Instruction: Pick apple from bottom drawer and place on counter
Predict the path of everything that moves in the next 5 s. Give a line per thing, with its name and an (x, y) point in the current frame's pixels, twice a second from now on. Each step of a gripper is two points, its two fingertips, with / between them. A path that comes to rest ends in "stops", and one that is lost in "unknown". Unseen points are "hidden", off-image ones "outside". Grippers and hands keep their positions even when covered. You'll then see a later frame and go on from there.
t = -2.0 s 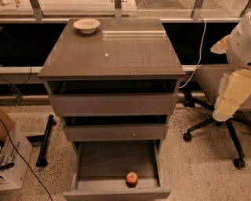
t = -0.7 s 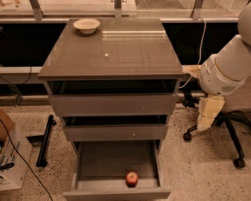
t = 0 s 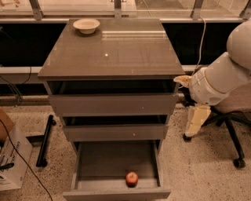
robot gripper with yellow fingers: (174, 80)/(188, 136) (163, 88)/(177, 141) (153, 97)/(165, 146) (146, 105)/(157, 150) (144, 111)/(154, 155) (141, 120)/(149, 161) (141, 123)/(148, 163) (137, 129)/(147, 167) (135, 133)/(147, 169) (133, 136)/(148, 172) (129, 139)/(146, 173)

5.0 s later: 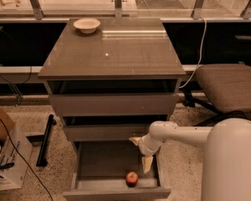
red apple: (132, 179) (132, 179) (132, 179) (132, 179) (132, 179) (132, 179) (132, 180) (131, 179) (130, 175) (129, 171) (132, 165)
robot gripper with yellow fingers: (129, 139)/(146, 173) (127, 144)/(145, 175) (126, 148)/(144, 177) (125, 152)/(143, 180) (123, 156)/(141, 183) (121, 161)/(139, 185) (120, 164)/(138, 187) (120, 169)/(136, 187) (121, 167)/(134, 183) (122, 165)/(132, 178) (125, 159)/(135, 174)

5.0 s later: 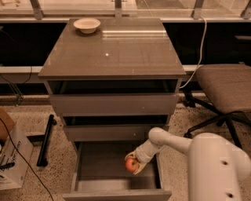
red apple: (132, 165) (140, 158) (144, 142) (144, 120) (141, 96) (138, 78) (137, 66) (136, 57) (133, 51) (130, 51) (130, 51)
robot gripper with yellow fingers: (125, 159)/(135, 174) (133, 151)/(142, 168) (136, 135)/(148, 153) (134, 112)/(150, 130) (129, 88)/(148, 106) (127, 69)/(146, 89) (126, 57)/(145, 77) (125, 49)/(145, 65) (122, 45)/(143, 57) (119, 46)/(140, 56) (116, 46)/(141, 56)

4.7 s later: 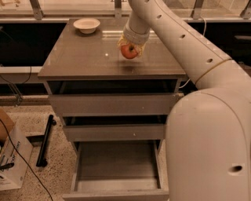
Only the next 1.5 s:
robot gripper with yellow fingers: (118, 46)/(139, 56) (115, 46)/(142, 55) (112, 47)/(144, 55) (111, 47)/(146, 54)

